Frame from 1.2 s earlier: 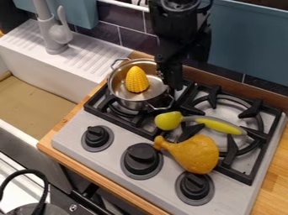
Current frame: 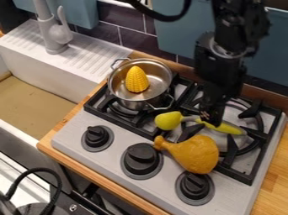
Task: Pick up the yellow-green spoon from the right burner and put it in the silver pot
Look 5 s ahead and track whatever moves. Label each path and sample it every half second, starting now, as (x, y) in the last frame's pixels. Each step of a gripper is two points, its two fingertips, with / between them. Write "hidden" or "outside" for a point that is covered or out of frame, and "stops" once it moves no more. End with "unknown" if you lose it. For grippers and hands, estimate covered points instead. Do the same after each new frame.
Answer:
yellow-green spoon: (200, 123) (200, 122) (200, 121) (201, 120) (204, 108) (202, 83) (159, 64) (129, 69) (117, 79) (118, 81) (119, 83)
toy chicken drumstick: (191, 154) (189, 153) (188, 152) (186, 152) stops
black robot gripper: (206, 120)/(217, 124) (208, 125)/(219, 124) (211, 130)/(221, 124) (213, 134)/(222, 125) (214, 120)/(225, 116) (207, 91)/(222, 91) (162, 70)/(178, 73) (132, 76)/(149, 79) (119, 90)/(136, 90) (126, 84)/(142, 86) (133, 78)/(147, 81)

